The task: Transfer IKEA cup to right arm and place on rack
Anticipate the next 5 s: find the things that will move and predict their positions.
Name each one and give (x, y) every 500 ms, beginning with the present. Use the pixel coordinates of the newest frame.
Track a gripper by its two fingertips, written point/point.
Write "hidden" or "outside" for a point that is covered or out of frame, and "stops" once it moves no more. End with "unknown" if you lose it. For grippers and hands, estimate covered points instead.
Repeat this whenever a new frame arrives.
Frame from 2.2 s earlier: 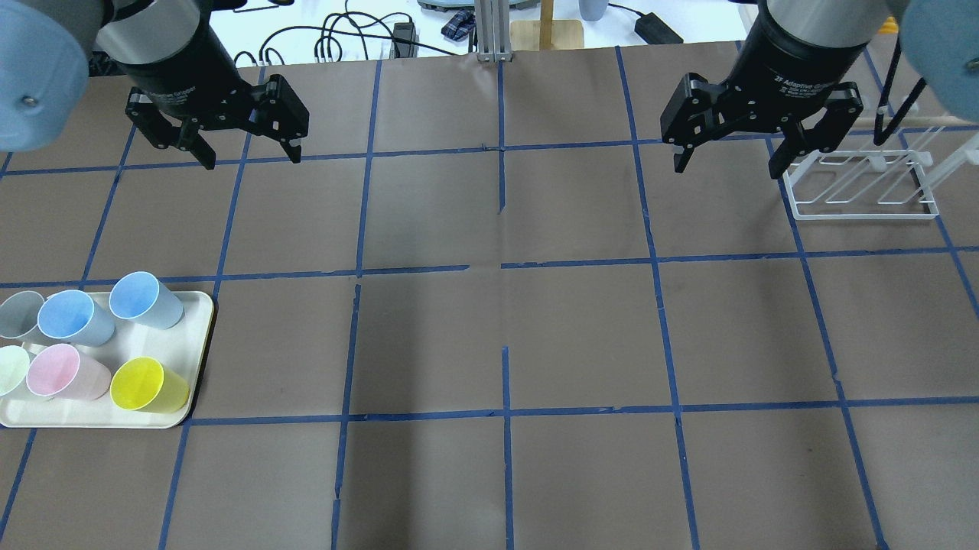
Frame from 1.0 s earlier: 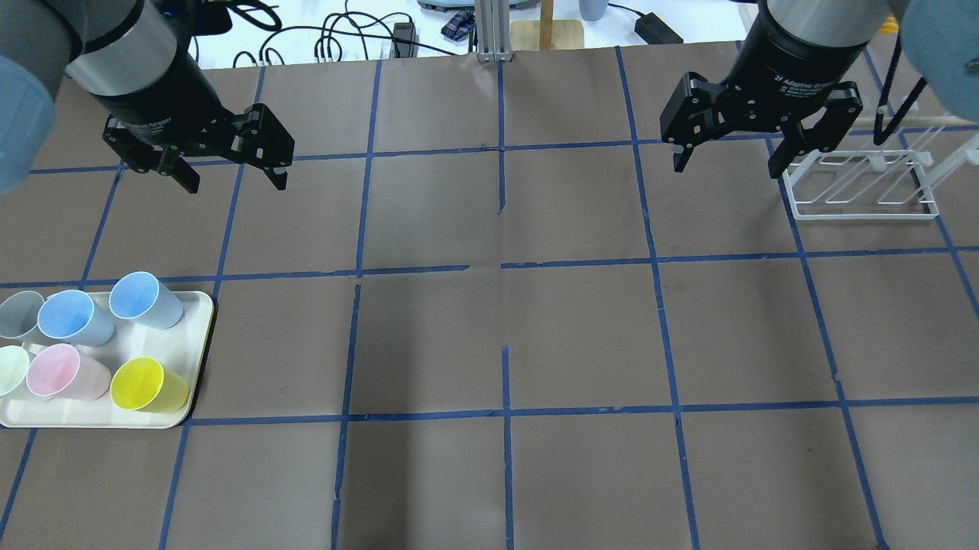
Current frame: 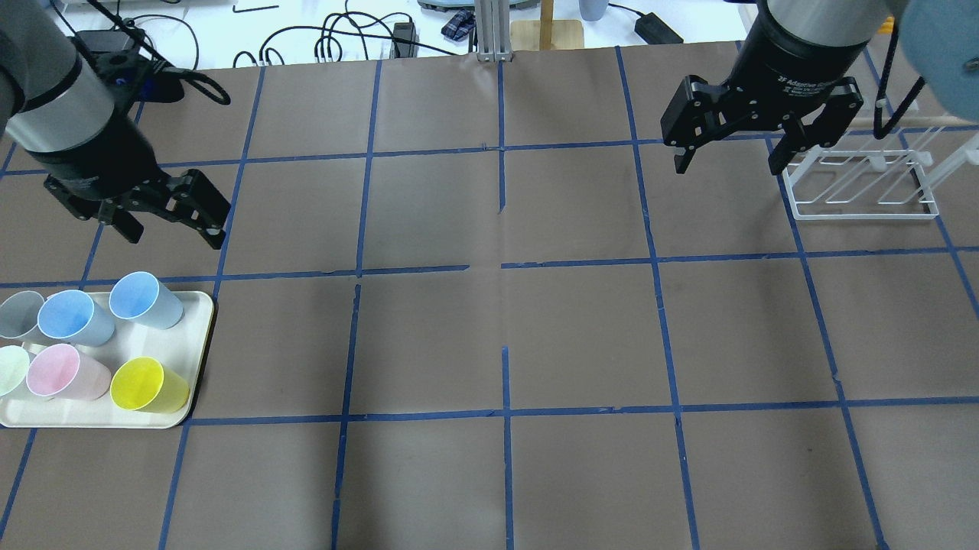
yellow cup: (148, 385) (148, 385) (148, 385) (148, 385) (148, 385) (148, 385) (148, 387) (148, 391) (143, 363) (144, 320) (254, 251)
robot's left gripper: (141, 238)/(217, 243) (73, 299)/(138, 302) (57, 344)/(118, 345) (73, 370)/(130, 376) (85, 389)/(139, 393) (89, 389)/(143, 392) (96, 392)/(146, 395) (122, 396)/(132, 397) (105, 377)/(107, 377) (121, 322)/(122, 322) (221, 286)/(222, 285)

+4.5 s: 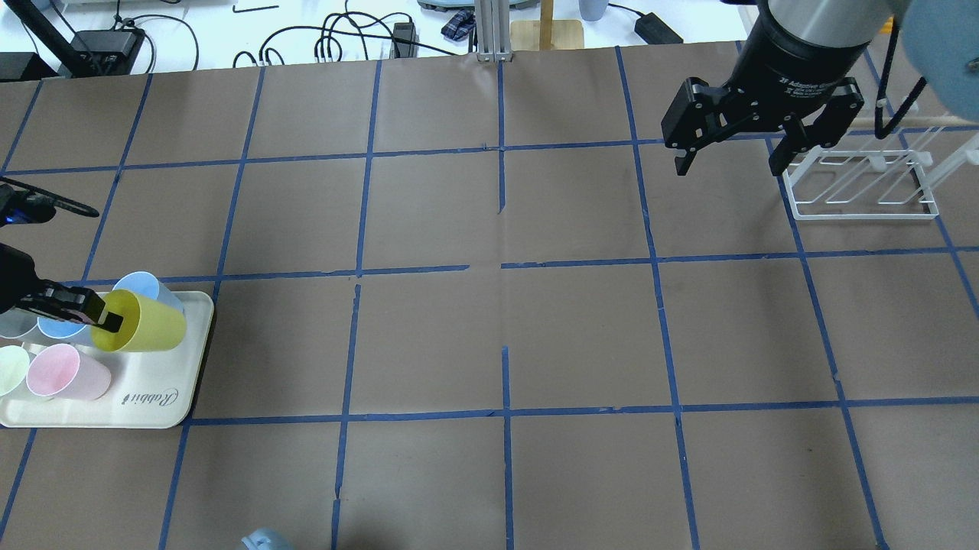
yellow cup: (139, 322) (250, 254) (360, 186) (441, 120) (474, 108) (488, 108) (498, 113) (514, 121) (525, 121) (533, 122) (534, 122)
robot's left gripper: (118, 325)/(120, 325) (216, 287)/(217, 286) (347, 216)/(348, 215) (444, 141)/(443, 139) (478, 143)/(477, 141) (485, 141)/(484, 138) (490, 146)/(490, 144) (508, 152)/(508, 150) (521, 154)/(521, 151) stops
robot's right gripper: (683, 168)/(769, 169) (688, 163)/(773, 165) (693, 160)/(779, 163) (683, 160)/(767, 167) (678, 125)/(747, 164) (648, 68)/(692, 144) outside/(645, 90) (624, 14)/(631, 104) (612, 33)/(619, 124) (573, 41)/(585, 137) (566, 52)/(580, 150)

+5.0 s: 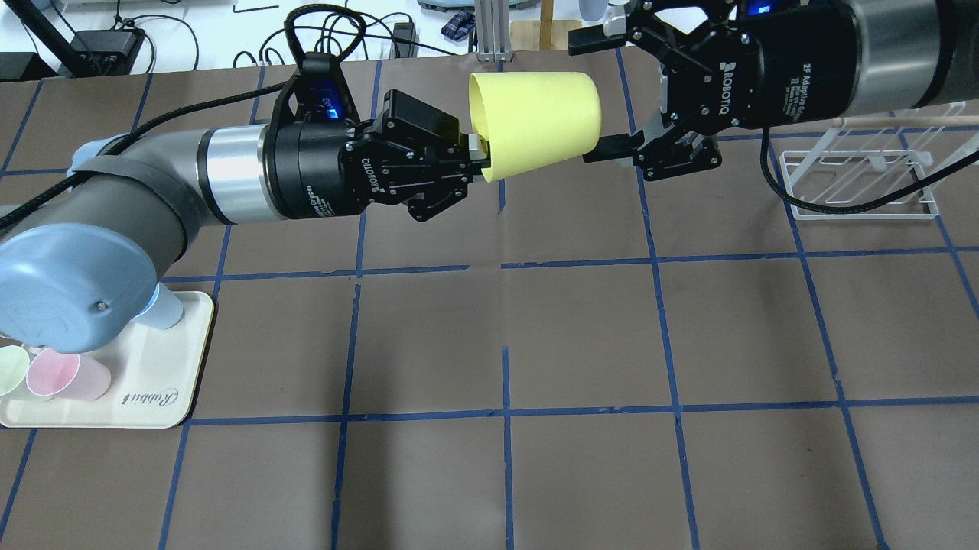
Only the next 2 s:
robot's left gripper: (524, 155)/(524, 153) (524, 156)/(524, 153) (524, 162)/(524, 159) (524, 164)/(524, 162) (517, 182)/(518, 132)
robot's right gripper: (566, 53)/(580, 151) (565, 59)/(579, 158) (559, 69)/(572, 154) stops

